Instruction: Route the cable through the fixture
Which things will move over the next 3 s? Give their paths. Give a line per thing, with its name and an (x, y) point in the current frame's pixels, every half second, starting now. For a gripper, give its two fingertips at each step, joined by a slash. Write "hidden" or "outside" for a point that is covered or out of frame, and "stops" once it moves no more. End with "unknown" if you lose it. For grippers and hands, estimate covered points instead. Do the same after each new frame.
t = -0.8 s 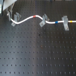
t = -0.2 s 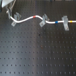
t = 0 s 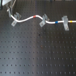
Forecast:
white cable with colored bands: (42, 19) (44, 18) (45, 18) (44, 19) (43, 19) (43, 19) (44, 20)
robot gripper: (10, 17)/(12, 16) (14, 13)/(16, 12) (15, 11)/(17, 9) (13, 12)/(15, 11) (12, 14)/(13, 12) (14, 14)/(16, 13) (15, 13)/(17, 12)

